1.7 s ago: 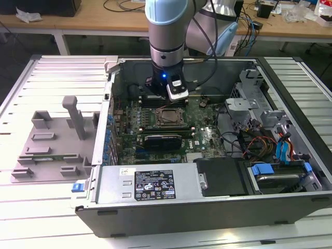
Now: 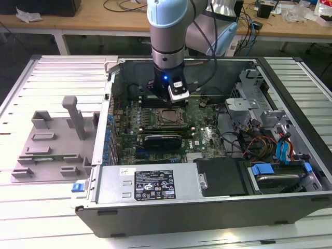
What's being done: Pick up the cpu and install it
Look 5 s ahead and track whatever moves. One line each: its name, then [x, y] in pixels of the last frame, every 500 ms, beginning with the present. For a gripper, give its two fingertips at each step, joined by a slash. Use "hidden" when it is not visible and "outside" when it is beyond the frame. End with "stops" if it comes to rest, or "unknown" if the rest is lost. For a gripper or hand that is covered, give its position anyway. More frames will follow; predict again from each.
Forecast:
gripper: [170, 106]/[170, 106] [170, 108]/[170, 108] [171, 108]/[170, 108] [171, 106]/[171, 106] [171, 106]/[171, 106] [172, 110]/[171, 110] [172, 115]/[172, 115] [173, 116]/[172, 116] [172, 117]/[172, 117] [172, 115]/[172, 115] [171, 112]/[170, 112]

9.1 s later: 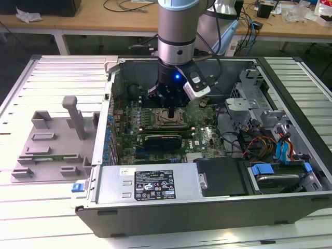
gripper: [171, 117]/[171, 117] [171, 117]/[171, 117] [168, 120]/[168, 120] [166, 122]/[166, 122] [164, 123]/[163, 123] [163, 124]/[163, 124] [162, 125]/[162, 125] [160, 126]/[159, 126] [159, 125]/[159, 126] [159, 127]/[159, 127] [157, 128]/[157, 128]

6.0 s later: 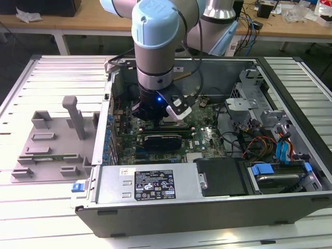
gripper: [157, 125]/[156, 125] [156, 124]/[156, 124] [157, 116]/[156, 116] [163, 113]/[162, 113] [166, 114]/[166, 114] [166, 118]/[166, 118] [164, 119]/[164, 119] [162, 123]/[162, 123] [159, 126]/[159, 126] stops

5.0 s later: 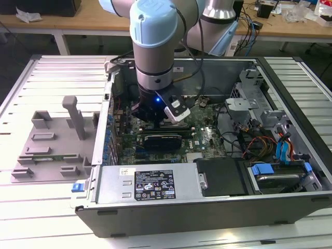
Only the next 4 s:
gripper: [157, 126]/[157, 126] [157, 125]/[156, 125] [154, 125]/[154, 125] [153, 124]/[153, 124] [153, 116]/[153, 116] [153, 115]/[153, 115] [160, 116]/[160, 116] [169, 115]/[169, 115] [170, 112]/[170, 112]

